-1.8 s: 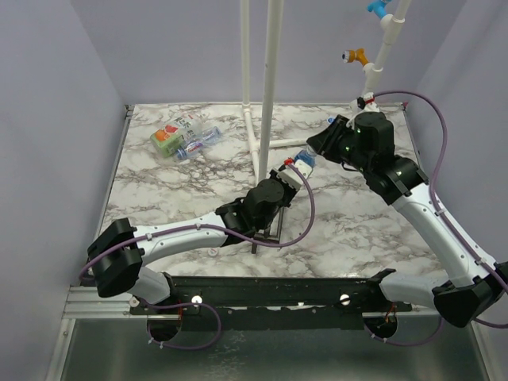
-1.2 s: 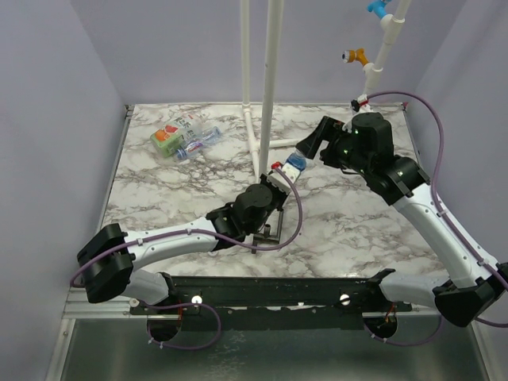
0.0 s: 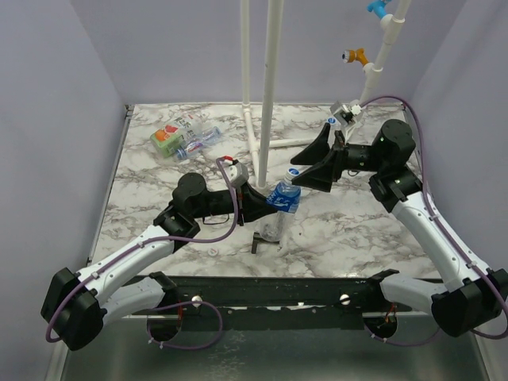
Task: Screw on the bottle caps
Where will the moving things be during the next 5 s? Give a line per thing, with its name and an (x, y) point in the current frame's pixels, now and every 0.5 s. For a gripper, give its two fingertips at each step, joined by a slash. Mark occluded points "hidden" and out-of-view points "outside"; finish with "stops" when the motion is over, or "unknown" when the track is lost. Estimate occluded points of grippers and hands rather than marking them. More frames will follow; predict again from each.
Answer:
clear bottle with blue label: (280, 207) (281, 207) (281, 206) (288, 194) (296, 178) (303, 170) (300, 174) (287, 182) (283, 194) (289, 202) (291, 202)
blue and white bottle cap: (293, 172) (293, 171) (294, 170) (298, 159) (307, 146) (316, 138) (313, 140) (298, 146) (293, 157) (300, 163) (302, 163)
robot's left gripper: (276, 205)/(277, 208) (277, 203)/(278, 206) (278, 203)/(278, 205) (277, 194)/(278, 196) (295, 175)/(298, 177) (302, 166)/(305, 168) (298, 171)/(301, 173) (281, 179)/(284, 181) (277, 195)/(278, 198) (285, 199)/(286, 202) (287, 199)/(287, 202)
robot's right gripper: (293, 179)/(292, 161) (294, 181)/(289, 167) (292, 176)/(289, 167) (289, 163)/(290, 160) (305, 141)/(310, 141) (317, 134)/(324, 136) (306, 134)/(328, 139) (301, 143)/(320, 138) (308, 159)/(305, 146) (302, 169)/(296, 154) (301, 166)/(297, 155)

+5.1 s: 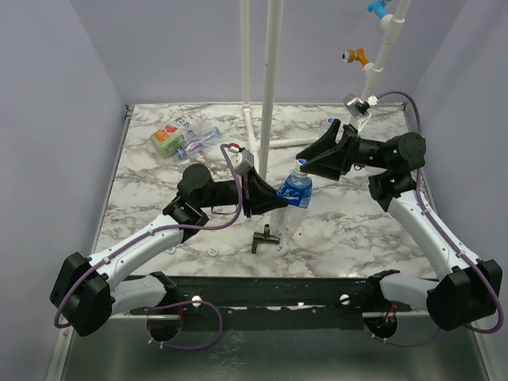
clear bottle with blue label: (291, 202) (292, 202) (290, 188) (290, 179) (285, 173) (273, 169) (274, 176) (268, 175) (267, 177) (269, 201) (273, 217)
blue and white bottle cap: (302, 163) (302, 164) (298, 152) (297, 144) (291, 138) (272, 133) (267, 137) (258, 134) (261, 138) (271, 164) (281, 182)
robot's left gripper: (287, 199)/(287, 202) (287, 197)/(288, 200) (283, 182)/(285, 184) (283, 175)/(286, 177) (284, 174)/(287, 176) (268, 169)/(270, 171) (269, 178)/(269, 180) (270, 170)/(272, 184) (271, 173)/(272, 174) (274, 199)/(274, 201) (281, 220)/(280, 221)
robot's right gripper: (301, 166)/(297, 156) (298, 162)/(297, 158) (293, 148)/(296, 146) (292, 141)/(299, 141) (289, 142)/(305, 144) (291, 158)/(314, 148) (280, 193)/(289, 180) (273, 186)/(274, 185) (272, 194)/(278, 178) (279, 179)/(287, 157) (270, 181)/(272, 163)

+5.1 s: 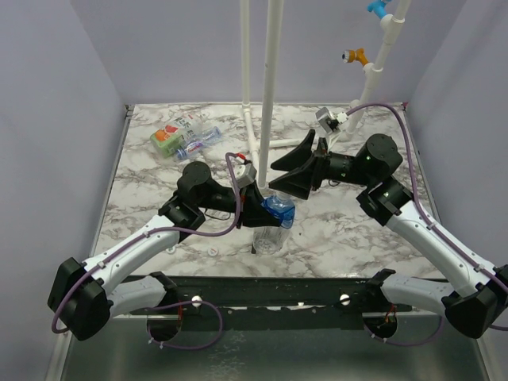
clear bottle with blue label: (274, 220) (275, 218) (275, 216) (275, 213) (275, 213) (275, 210) (271, 203) (267, 201) (270, 210) stops
blue and white bottle cap: (283, 185) (284, 183) (286, 181) (285, 178) (284, 177) (285, 173) (280, 169) (272, 166) (276, 174) (279, 177) (279, 177)
robot's left gripper: (281, 220)/(281, 222) (282, 218)/(281, 219) (283, 214)/(283, 216) (281, 210)/(281, 212) (281, 210)/(281, 211) (283, 207)/(283, 208) (278, 202)/(278, 203) (272, 199)/(272, 201) (276, 210)/(276, 211) stops
robot's right gripper: (270, 181)/(272, 164) (273, 187)/(274, 169) (274, 190)/(274, 172) (276, 190)/(277, 172) (268, 183)/(272, 167) (269, 182)/(272, 165) (274, 183)/(278, 165) (280, 182)/(286, 165) (274, 173)/(282, 162) (274, 174)/(279, 166) (274, 174)/(278, 167)

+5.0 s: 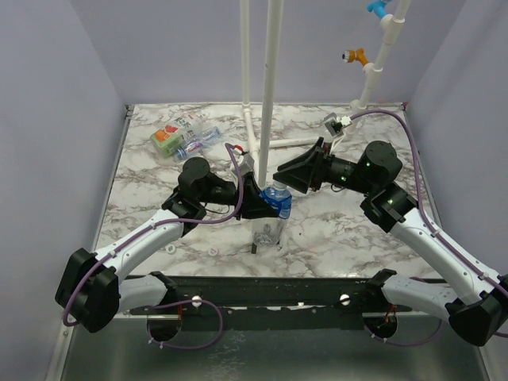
clear bottle with blue label: (272, 213) (272, 213) (273, 213) (280, 201) (281, 203) (281, 208) (280, 214) (280, 216) (285, 210) (294, 194) (290, 188)
blue and white bottle cap: (279, 177) (279, 177) (281, 177) (290, 166) (291, 168) (291, 173) (291, 178) (289, 181) (289, 175) (302, 158) (299, 156)
robot's left gripper: (279, 211)/(279, 213) (279, 211)/(279, 213) (280, 210)/(280, 211) (285, 196)/(286, 198) (287, 188)/(289, 189) (279, 181)/(281, 182) (286, 210)/(286, 211) (286, 215)/(286, 217) (289, 209)/(290, 210) (298, 189)/(300, 190) (292, 184)/(294, 186)
robot's right gripper: (274, 174)/(278, 167) (274, 175)/(278, 168) (277, 174)/(280, 170) (285, 164)/(290, 162) (296, 160)/(303, 161) (300, 154)/(325, 157) (281, 182)/(293, 167) (280, 187)/(280, 178) (282, 177)/(284, 173) (296, 157)/(303, 157) (297, 153)/(316, 154)

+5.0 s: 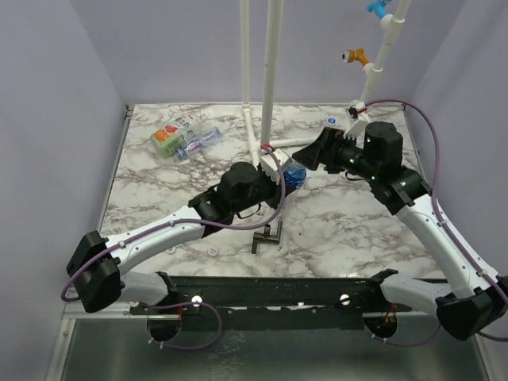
clear bottle with blue label: (290, 188) (279, 202) (281, 207) (282, 210) (282, 210) (287, 203) (293, 182) (287, 192) (286, 201) (298, 198) (332, 187)
blue and white bottle cap: (299, 156) (290, 169) (292, 171) (294, 173) (294, 172) (296, 169) (306, 153) (304, 168) (304, 181) (302, 183) hidden
robot's left gripper: (293, 184)/(294, 185) (285, 201)/(285, 203) (286, 208)/(286, 209) (288, 208)/(288, 209) (288, 209)/(288, 210) (291, 199)/(292, 200) (295, 182)/(297, 183) (289, 191)/(291, 192) (290, 196)/(291, 198) (290, 198)/(291, 200) (282, 185)/(297, 211)
robot's right gripper: (297, 153)/(316, 154) (299, 168)/(303, 160) (301, 175)/(298, 165) (295, 178)/(293, 169) (291, 177)/(291, 170) (294, 166)/(296, 164) (308, 166)/(309, 166) (310, 161)/(325, 162) (301, 175)/(316, 173) (294, 183)/(305, 181) (308, 174)/(313, 174)

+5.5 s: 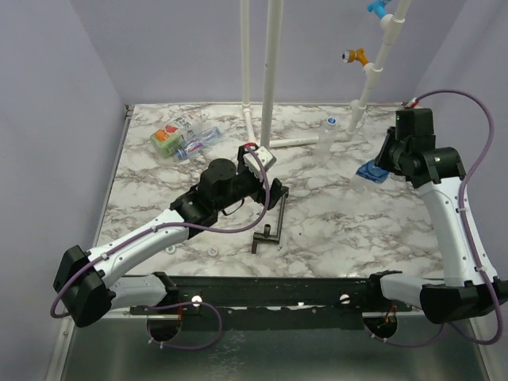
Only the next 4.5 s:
clear bottle with blue label: (367, 177) (368, 153) (359, 140) (355, 140) (351, 141) stops
robot's left gripper: (268, 165)/(288, 188) (261, 166)/(282, 187) (256, 167)/(278, 189) stops
robot's right gripper: (379, 160)/(387, 163) (376, 136)/(383, 139) (372, 118)/(379, 121) (366, 123)/(372, 125) (359, 123)/(366, 124) (357, 122)/(367, 125) (354, 124)/(366, 126) stops

